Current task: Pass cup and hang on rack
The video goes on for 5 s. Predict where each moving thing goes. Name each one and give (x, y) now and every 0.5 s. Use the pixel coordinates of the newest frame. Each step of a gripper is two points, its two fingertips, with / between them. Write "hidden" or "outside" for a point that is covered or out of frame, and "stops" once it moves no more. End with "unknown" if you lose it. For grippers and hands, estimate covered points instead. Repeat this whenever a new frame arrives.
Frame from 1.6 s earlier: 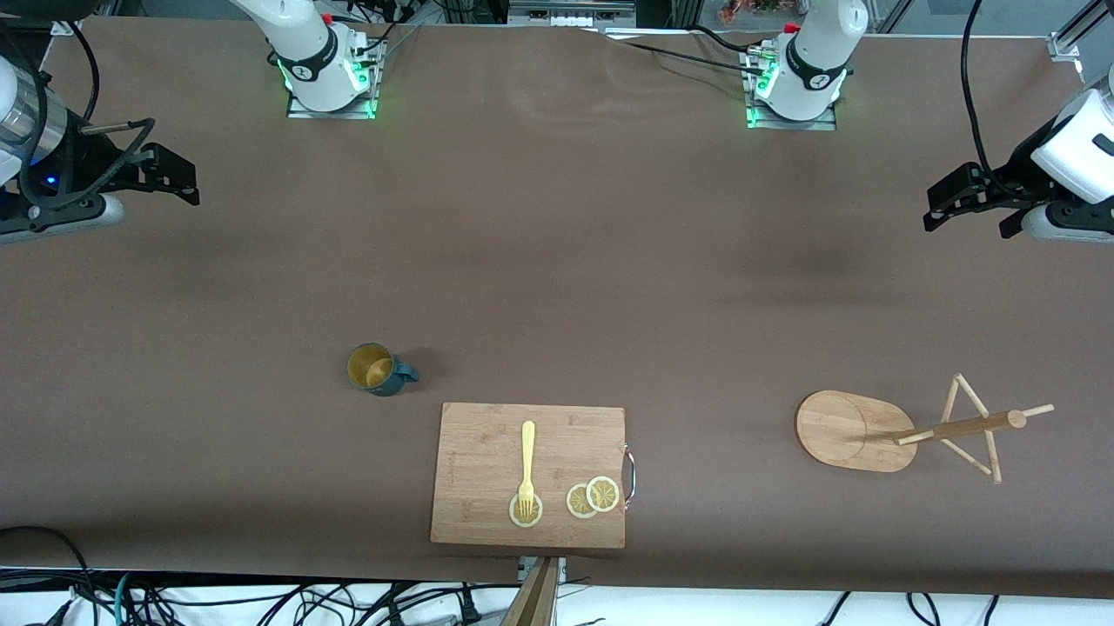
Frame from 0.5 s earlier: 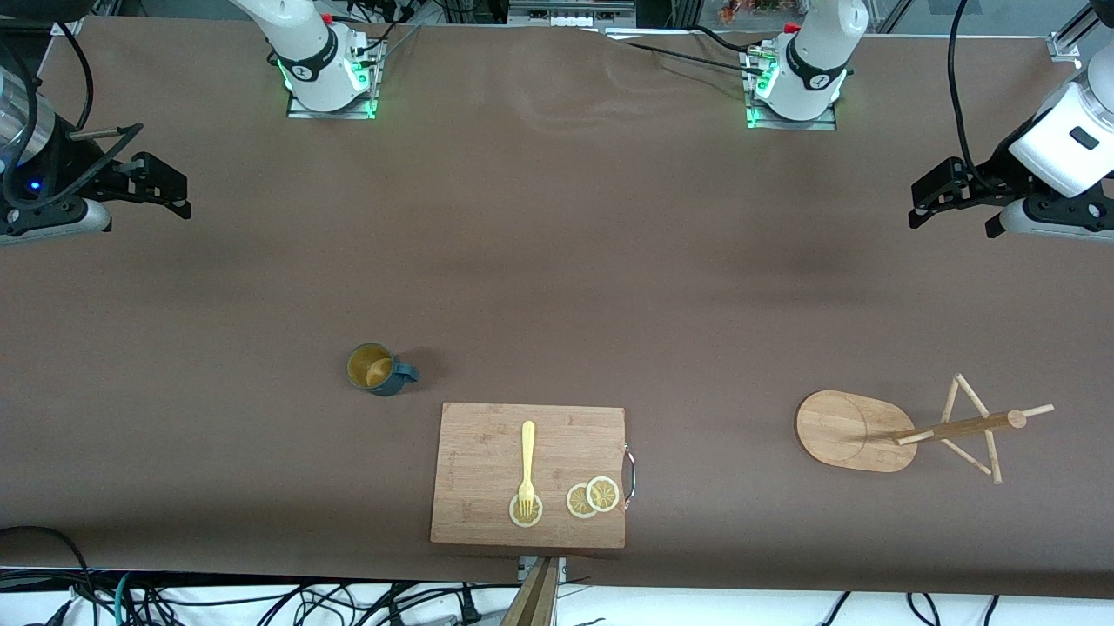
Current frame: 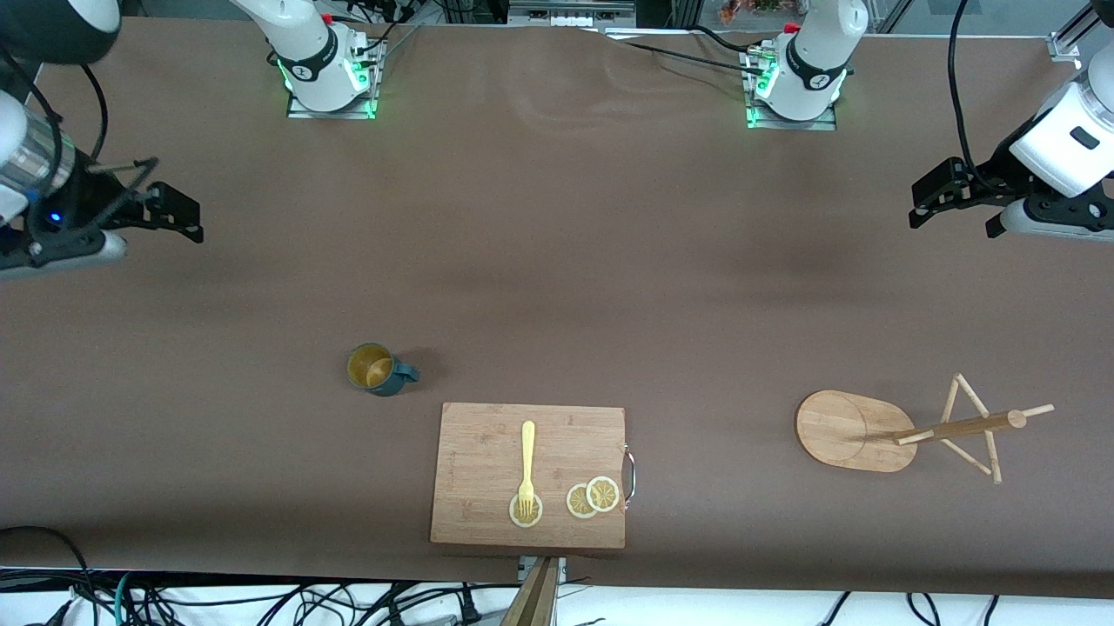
teal mug with yellow interior: (378, 369) (378, 369) (378, 369) (378, 369) (378, 368) (386, 362) (420, 359) (523, 324) (620, 284) (648, 267) (646, 273)
robot's right gripper: (131, 250)/(200, 239) (201, 324)/(257, 313) (283, 346)/(332, 340) (314, 358)/(360, 354) (330, 360)/(361, 359) (356, 359)/(358, 359) (392, 357)/(394, 357) (497, 318)/(500, 318) (602, 273)/(604, 274) (627, 255)/(629, 255) (622, 267)/(624, 267)

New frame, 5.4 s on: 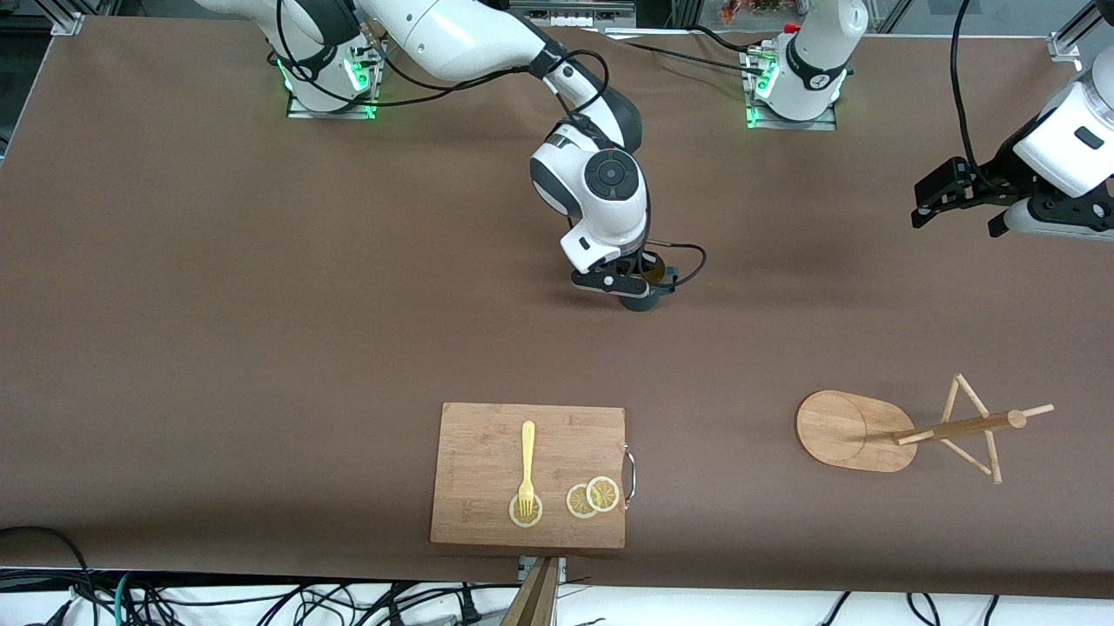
robot's left gripper: (916, 221)/(987, 229) (917, 221)/(988, 229) (916, 221)/(987, 229) (895, 209)/(965, 219) (832, 190)/(895, 207) (795, 188)/(844, 225) (738, 235)/(760, 284) (719, 259)/(723, 306) (709, 259)/(702, 306) (693, 264)/(688, 310) (669, 258)/(667, 303)
robot's right gripper: (620, 273)/(622, 274) (615, 274)/(629, 276) (621, 272)/(645, 275) (559, 275)/(606, 285) (384, 278)/(442, 298) (200, 275)/(259, 290) (142, 240)/(202, 253) (146, 230)/(208, 239) (164, 229)/(226, 236) stops

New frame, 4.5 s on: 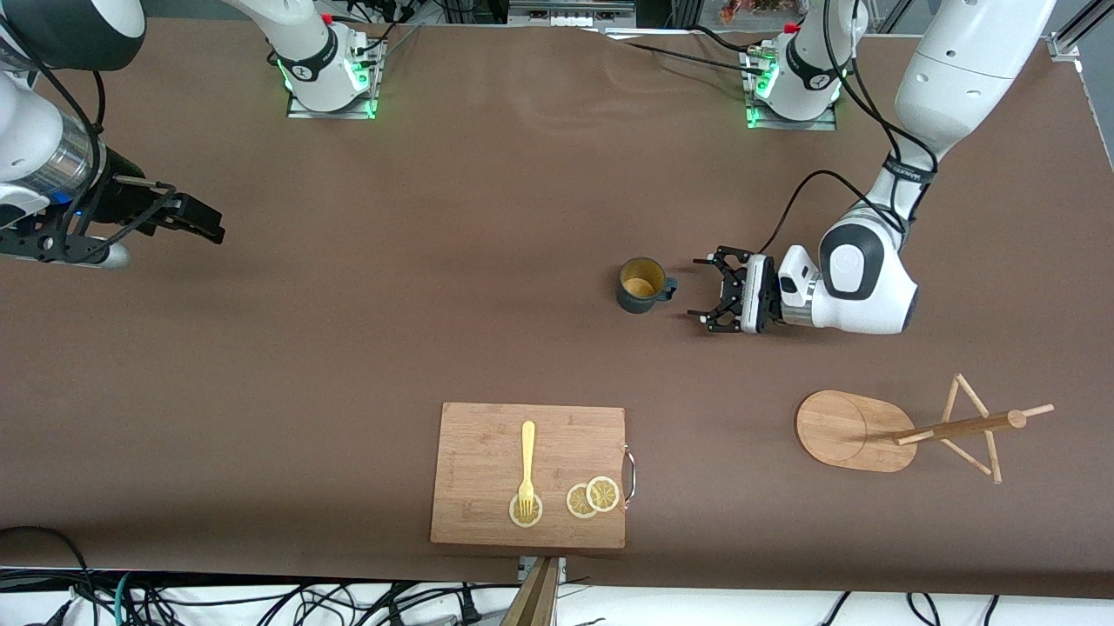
teal mug with yellow interior: (644, 283) (643, 285) (643, 287) (650, 286) (668, 283) (750, 262) (830, 258) (874, 275) (902, 298) (924, 324) (946, 350)
robot's left gripper: (694, 263)/(688, 309) (670, 258)/(668, 303) (657, 273)/(657, 291) (655, 272)/(655, 282) (674, 264)/(672, 274) (760, 243)/(757, 253) (852, 224)/(847, 234) (890, 248)/(885, 255) (937, 253)/(929, 258) (951, 275)/(941, 279) (971, 312)/(958, 314)

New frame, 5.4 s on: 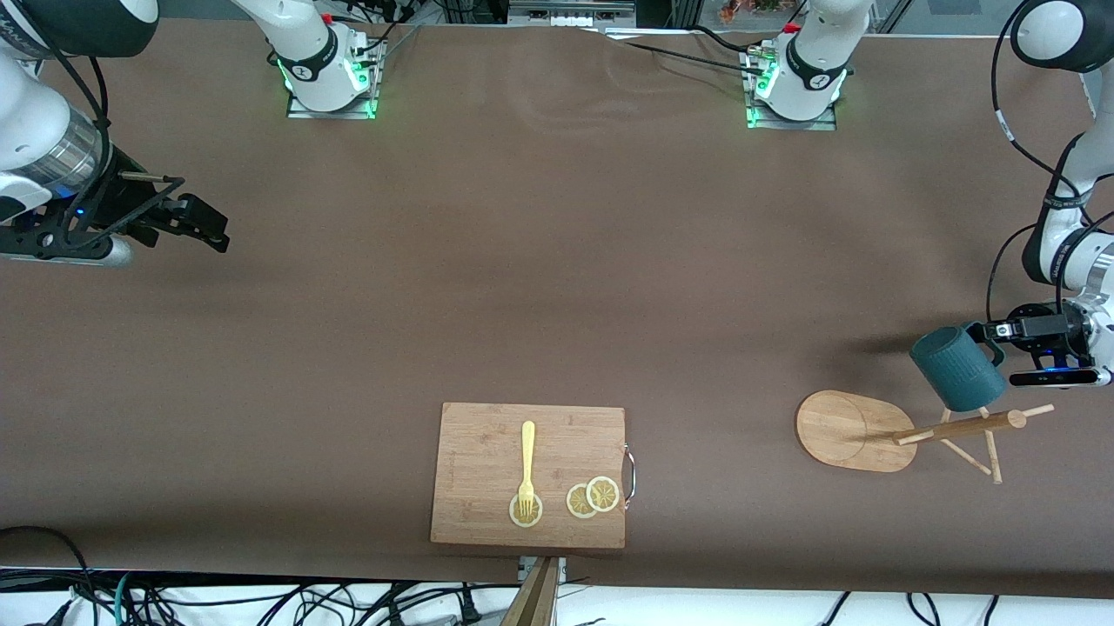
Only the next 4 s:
teal mug with yellow interior: (959, 367) (967, 379) (947, 389) stops
robot's left gripper: (981, 332)/(968, 333) (989, 343)/(975, 344) (1026, 348)/(979, 351) (1016, 313)/(973, 320) (989, 283)/(998, 295) (915, 254)/(972, 268) (886, 223)/(955, 246) (886, 249)/(957, 265) (882, 221)/(951, 234)

